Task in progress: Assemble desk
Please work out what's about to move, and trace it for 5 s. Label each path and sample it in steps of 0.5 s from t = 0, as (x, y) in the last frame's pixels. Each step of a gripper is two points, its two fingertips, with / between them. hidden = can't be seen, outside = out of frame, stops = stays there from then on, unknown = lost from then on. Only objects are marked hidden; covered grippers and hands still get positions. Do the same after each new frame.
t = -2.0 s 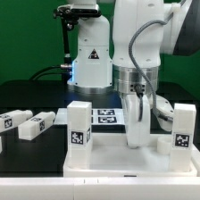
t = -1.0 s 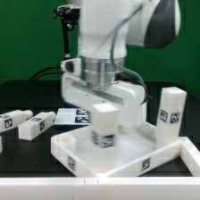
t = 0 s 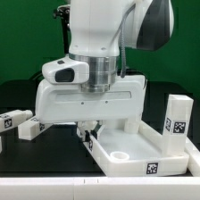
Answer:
white desk top with two legs: (131, 141) (115, 136) (106, 134) (101, 135) (120, 143) (131, 148) (133, 150) (133, 150) (133, 151) (131, 151) (131, 152)
gripper: (88, 140)/(91, 140) (80, 142)/(82, 141) (75, 143)/(76, 142) (94, 151)/(94, 150) (107, 155)/(107, 154) (128, 168)/(128, 167) (120, 160)/(120, 159) (121, 170)/(121, 169) (128, 172)/(127, 171) (124, 175)/(123, 173) (93, 143)/(97, 132)

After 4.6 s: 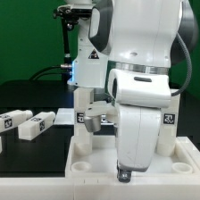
gripper: (124, 177)/(123, 171) (82, 143)/(91, 131) (65, 137)/(90, 129) (30, 118)/(70, 116) outside/(31, 104) outside/(16, 104) (2, 115)/(35, 112) (6, 117)/(36, 115) (13, 118)/(41, 118) (16, 119)/(41, 122) (16, 124)/(41, 128)

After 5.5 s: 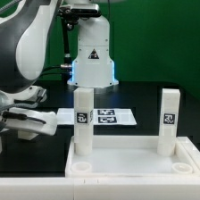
white desk leg: (36, 125) (29, 115) (23, 103) (20, 92) (57, 92) (98, 95) (135, 100) (167, 106) (186, 110) (193, 121) (191, 126)
gripper: (23, 125)/(34, 127) (13, 99)/(25, 100) (10, 97)/(23, 97) (6, 79)/(21, 78) (49, 67)/(68, 66) (58, 69)/(77, 69) (132, 74)/(153, 72) (168, 82)/(188, 81) (180, 82)/(198, 82) (184, 94)/outside (181, 98)/outside

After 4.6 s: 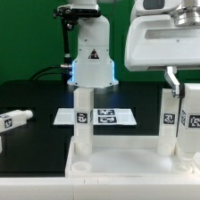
white desk leg: (194, 123) (190, 127) (187, 131) (187, 137) (187, 137) (187, 137) (187, 137) (187, 137) (188, 137) stops
gripper: (185, 96)/outside (180, 98)/(198, 98) (179, 105)/(198, 105) (179, 112)/(198, 112) (173, 112)/outside (166, 105)/outside (168, 108)/outside (174, 108)/outside (183, 108)/outside (181, 109)/(193, 113) (177, 107)/(196, 116)

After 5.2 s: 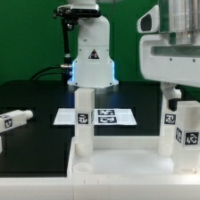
gripper: (176, 111)/outside (171, 115)/outside (180, 118)/outside (182, 117)/outside (184, 116)/(196, 120) (179, 115)/outside (178, 111)/outside (171, 117)/outside (181, 116)/(198, 116) (182, 115)/(198, 119) (183, 115)/(194, 119)

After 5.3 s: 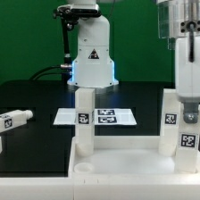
white desk leg: (188, 140) (188, 140) (188, 140) (189, 140) (189, 140) (189, 140) (188, 141) (189, 141) (189, 141) (187, 140) (184, 140)
gripper: (191, 115)/(192, 120) (183, 113)/outside (176, 115)/outside (182, 117)/outside (184, 117)/(198, 121) (191, 116)/(196, 121) (173, 116)/outside (173, 118)/outside (182, 118)/outside (178, 117)/(195, 120) (180, 116)/(193, 120)

